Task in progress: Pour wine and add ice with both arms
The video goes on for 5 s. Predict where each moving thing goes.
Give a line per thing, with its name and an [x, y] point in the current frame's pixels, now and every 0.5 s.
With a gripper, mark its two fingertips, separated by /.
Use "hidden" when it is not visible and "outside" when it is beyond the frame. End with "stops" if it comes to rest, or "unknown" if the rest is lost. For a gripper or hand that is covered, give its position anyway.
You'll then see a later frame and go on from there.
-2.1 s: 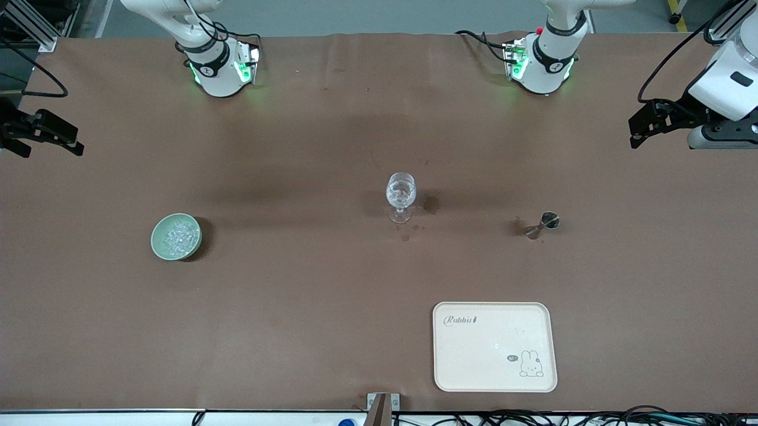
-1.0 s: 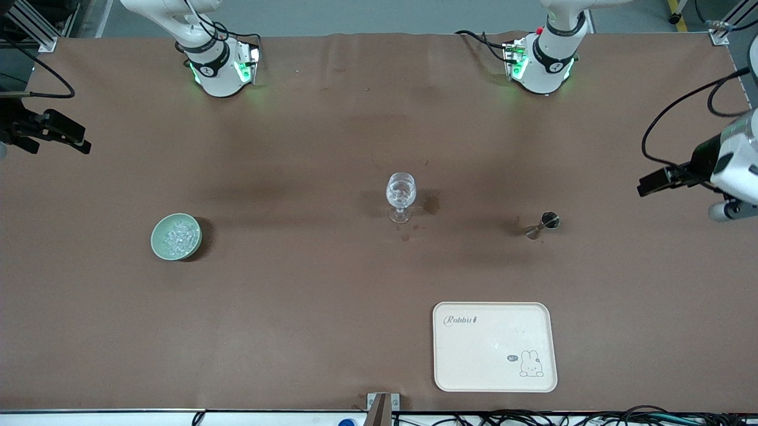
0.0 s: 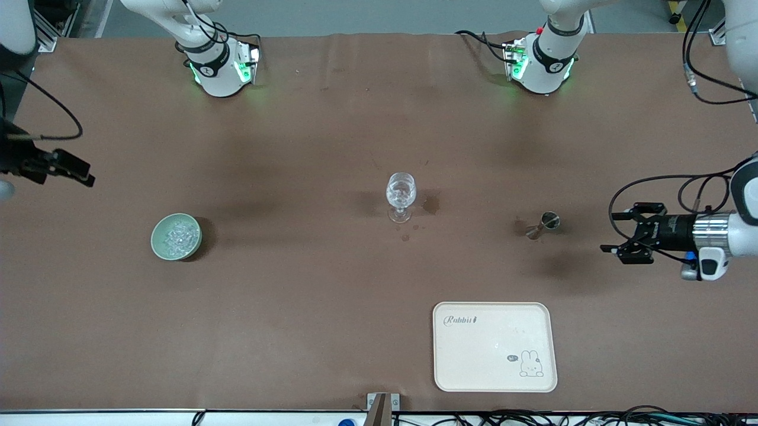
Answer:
steel jigger: [542, 226] [542, 226] [542, 226] [542, 226] [542, 226] [542, 226] [541, 226] [535, 226] [515, 224] [489, 220] [454, 201]
clear ice cube: [181, 240] [181, 240] [181, 240] [181, 240] [181, 240] [181, 240] [181, 240] [176, 241] [148, 247] [88, 220] [59, 177]
robot's left gripper: [603, 247]/[612, 218] [579, 255]/[582, 227] [557, 248]/[560, 223] [546, 241]/[549, 219] [541, 238]/[544, 218] [538, 236]/[540, 219] [536, 234]/[538, 222] [531, 231]/[532, 225] [510, 230]/[512, 223] [484, 225]/[485, 217] [444, 205]/[446, 197]
robot's right gripper: [46, 180]/[91, 182] [90, 228]/[128, 231] [122, 238]/[156, 241] [147, 236]/[178, 238] [161, 235]/[188, 237] [167, 235]/[189, 237] [171, 235]/[185, 236] [172, 236]/[180, 237] [148, 241]/[157, 243] [88, 212]/[99, 213] [57, 167]/[70, 167]

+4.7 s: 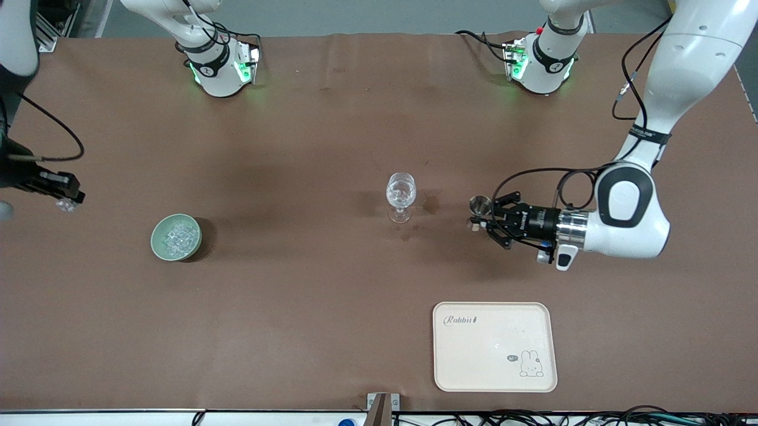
steel jigger: [477, 213] [441, 194] [430, 186] [423, 181] [421, 180] [420, 180] [418, 180] [419, 181] [420, 183] [441, 211] [482, 263]
clear ice cube: [66, 205] [56, 162] [57, 162] [59, 162] [61, 162] [64, 162] [65, 163] [66, 165] [68, 167] [107, 174] [206, 188]
robot's left gripper: [470, 218]/[472, 210] [439, 201]/[441, 194] [429, 192]/[431, 184] [426, 185]/[428, 177] [425, 184]/[427, 177] [426, 187]/[427, 179] [425, 186]/[426, 178] [427, 188]/[428, 180] [426, 190]/[428, 182] [442, 213]/[443, 204] [476, 271]/[476, 262]
robot's right gripper: [69, 196]/[80, 197] [59, 156]/[72, 156] [60, 157]/[73, 156] [60, 157]/[73, 157] [65, 158]/[78, 157] [65, 158]/[78, 157] [66, 158]/[79, 157] [68, 161]/[81, 160] [70, 162]/[82, 162] [89, 165]/[101, 165] [202, 183]/[214, 184]

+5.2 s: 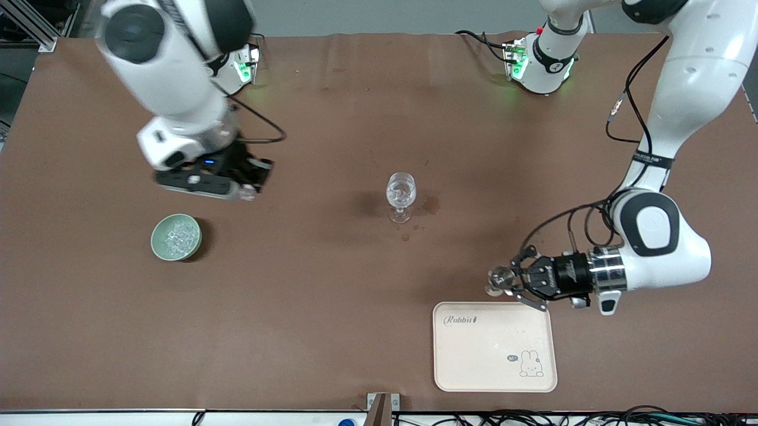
steel jigger: [497, 283] [511, 299] [525, 316] [530, 323] stops
clear ice cube: [248, 193] [310, 188] [373, 183] [401, 182] [403, 183] [403, 185] [403, 186] stops
robot's left gripper: [494, 289]/[492, 280] [522, 325]/[519, 317] [528, 328]/[525, 320] [527, 332]/[523, 325] [530, 337]/[522, 320] [562, 337]/[547, 303] [586, 301]/[586, 267] [575, 271]/[595, 244] [573, 246]/[608, 227] [585, 214]/[633, 204] [626, 168]/[676, 166]
robot's right gripper: [248, 186]/[259, 188] [350, 175]/[361, 176] [384, 176]/[394, 177] [391, 181]/[401, 182] [396, 179]/[406, 180] [396, 174]/[412, 176] [388, 174]/[418, 177] [320, 195]/[358, 206] [196, 230]/[238, 246] [100, 216]/[146, 224] [37, 176]/[86, 179]

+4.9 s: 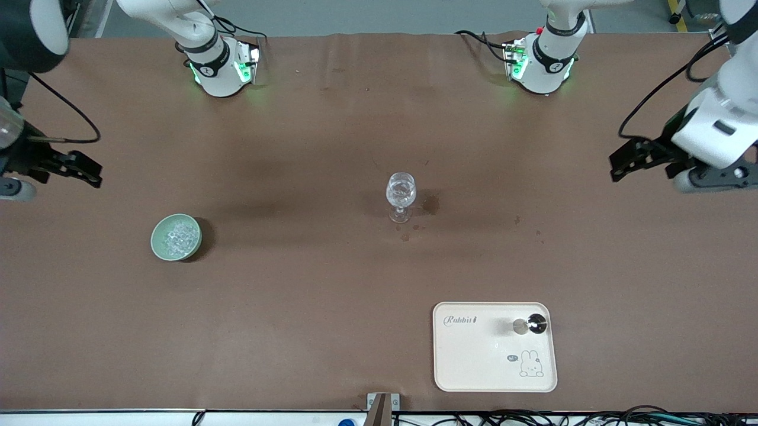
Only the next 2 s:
robot's left gripper: [614, 178]/[664, 175] [640, 141]/[691, 142] [634, 133]/[686, 134] [626, 130]/[678, 132] [627, 130]/[679, 132]
robot's right gripper: [49, 180]/[98, 184] [18, 149]/[67, 150] outside/[43, 137] outside/[40, 142] [11, 143]/[60, 141]

